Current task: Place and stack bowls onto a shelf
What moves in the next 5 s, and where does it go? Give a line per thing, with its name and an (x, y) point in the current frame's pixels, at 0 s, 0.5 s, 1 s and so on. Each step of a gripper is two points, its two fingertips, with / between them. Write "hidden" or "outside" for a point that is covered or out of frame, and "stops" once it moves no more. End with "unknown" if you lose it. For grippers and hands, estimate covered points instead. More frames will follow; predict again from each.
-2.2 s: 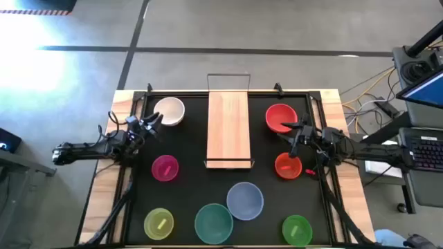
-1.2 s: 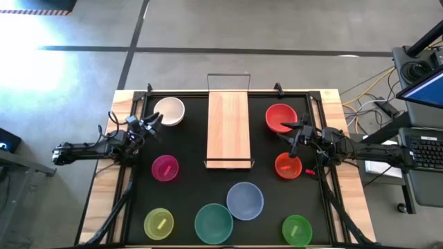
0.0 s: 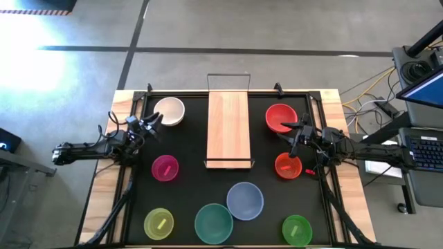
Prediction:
right gripper: (281, 124)/(277, 133) (281, 124)/(277, 133) (281, 124)/(277, 133) (281, 124)/(277, 133) (281, 124)/(277, 133) (280, 124)/(277, 133) (280, 124)/(278, 132) (281, 122)/(279, 129) (282, 120)/(280, 126) (283, 118)/(280, 124) (287, 113)/(284, 119)

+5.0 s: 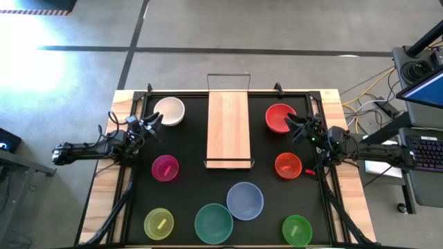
red bowl: (281, 118) (281, 118) (281, 118) (281, 118) (282, 120) (272, 118) (252, 113) (235, 108) (232, 107) (229, 106) (227, 105)
right gripper: (287, 113)/(284, 119) (284, 118)/(280, 123) (283, 121)/(280, 127) (282, 123)/(280, 131) (283, 126)/(281, 132) (274, 125)/(273, 129) (256, 121)/(256, 124) (240, 116)/(240, 119) (238, 115)/(237, 118) (235, 113)/(235, 117) (233, 111)/(233, 116)

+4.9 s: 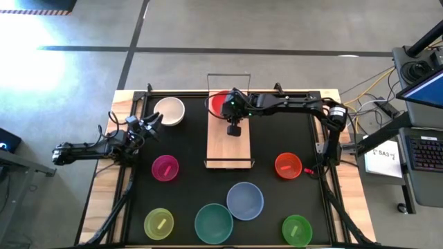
left gripper: (159, 113)/(163, 115) (159, 113)/(163, 115) (159, 113)/(163, 115) (159, 113)/(163, 115) (159, 112)/(164, 115) (160, 117)/(165, 120) (157, 119)/(163, 122) (152, 119)/(160, 121) (156, 120)/(165, 122) (160, 119)/(167, 123) (166, 117)/(172, 123)
right gripper: (233, 112)/(233, 116) (233, 109)/(234, 116) (240, 108)/(242, 118) (256, 109)/(258, 119) (272, 114)/(274, 124) (281, 118)/(283, 129) (283, 121)/(285, 132) (284, 125)/(286, 135) (288, 126)/(291, 136) (294, 126)/(296, 136) (294, 126)/(296, 136)

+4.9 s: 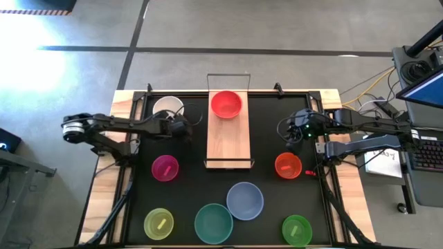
white bowl: (168, 111) (168, 110) (167, 109) (167, 110) (167, 109) (165, 110) (169, 108) (187, 99) (205, 91) (220, 96) (223, 100)
left gripper: (165, 117)/(170, 124) (170, 115)/(176, 122) (170, 114)/(176, 121) (167, 115)/(171, 124) (166, 115)/(168, 124) (167, 117)/(169, 122) (172, 115)/(174, 119) (187, 107)/(188, 111) (202, 99)/(203, 103) (214, 104)/(215, 107) (218, 107)/(218, 111)

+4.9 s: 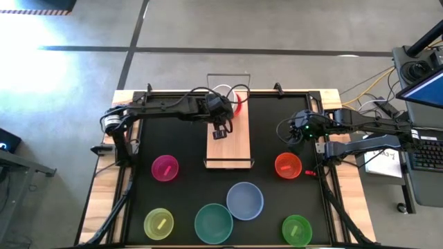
left gripper: (217, 107)/(218, 111) (218, 107)/(219, 111) (219, 107)/(219, 111) (220, 108)/(220, 111) (220, 108)/(221, 111) (221, 107)/(220, 112) (222, 105)/(219, 114) (221, 106)/(217, 115) (199, 115)/(195, 125) (180, 129)/(176, 139) (167, 142)/(162, 151)
right gripper: (295, 127)/(297, 137) (295, 127)/(297, 137) (295, 127)/(297, 137) (295, 127)/(297, 137) (295, 127)/(297, 137) (295, 127)/(297, 137) (295, 127)/(297, 137) (295, 127)/(297, 138) (282, 144)/(285, 153) (268, 169)/(274, 176) (256, 190)/(266, 196)

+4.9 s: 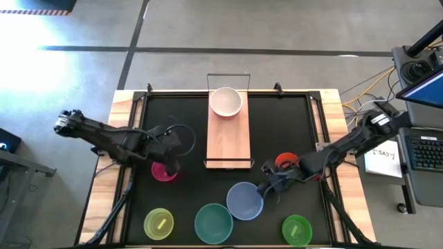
blue bowl: (245, 201) (245, 201) (246, 201) (247, 200) (252, 204) (256, 200) (248, 158) (236, 115) (230, 92) (228, 85) (226, 84)
left gripper: (167, 141)/(162, 150) (166, 144)/(161, 153) (166, 144)/(161, 153) (166, 144)/(161, 153) (166, 144)/(161, 153) (166, 144)/(161, 153) (170, 140)/(165, 149) (183, 118)/(184, 124) (197, 103)/(203, 103) (207, 89)/(212, 90) (209, 78)/(213, 82)
right gripper: (258, 189)/(267, 194) (252, 197)/(262, 202) (254, 197)/(261, 201) (256, 198)/(260, 200) (261, 199)/(264, 201) (263, 190)/(267, 192) (257, 145)/(260, 148) (248, 102)/(250, 105) (244, 78)/(246, 80) (242, 72)/(244, 72) (240, 71)/(242, 72)

